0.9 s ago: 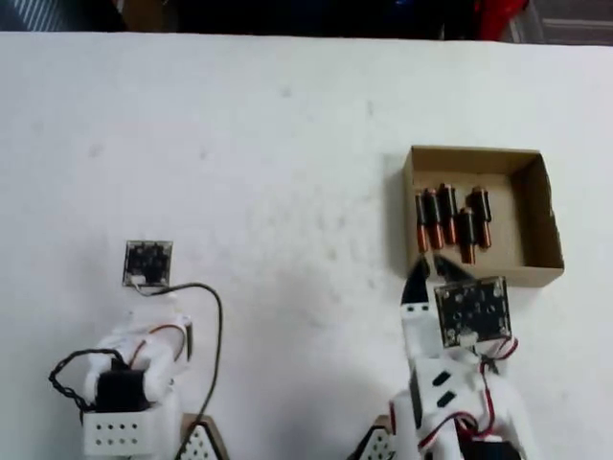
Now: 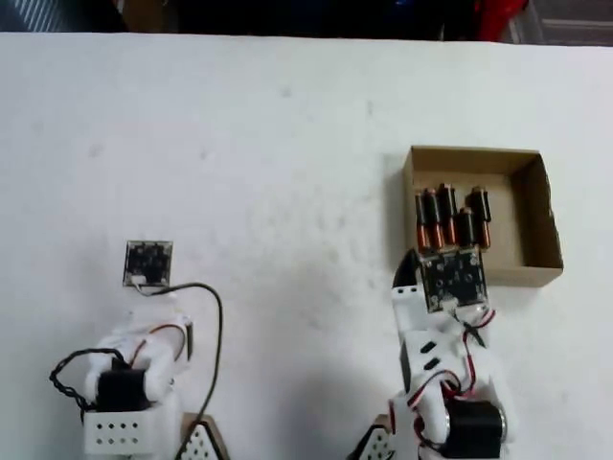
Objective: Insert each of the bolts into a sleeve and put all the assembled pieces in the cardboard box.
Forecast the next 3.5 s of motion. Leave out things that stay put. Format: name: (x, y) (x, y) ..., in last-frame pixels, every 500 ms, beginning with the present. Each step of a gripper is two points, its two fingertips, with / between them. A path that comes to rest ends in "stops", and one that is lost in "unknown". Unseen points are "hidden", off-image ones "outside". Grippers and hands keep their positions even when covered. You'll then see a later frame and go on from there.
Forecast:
right gripper: (413, 249)/(424, 249) (401, 281)/(412, 280) (395, 301)/(406, 299) (408, 315)/(419, 314) (412, 317)/(422, 317) (399, 317)/(410, 316) stops

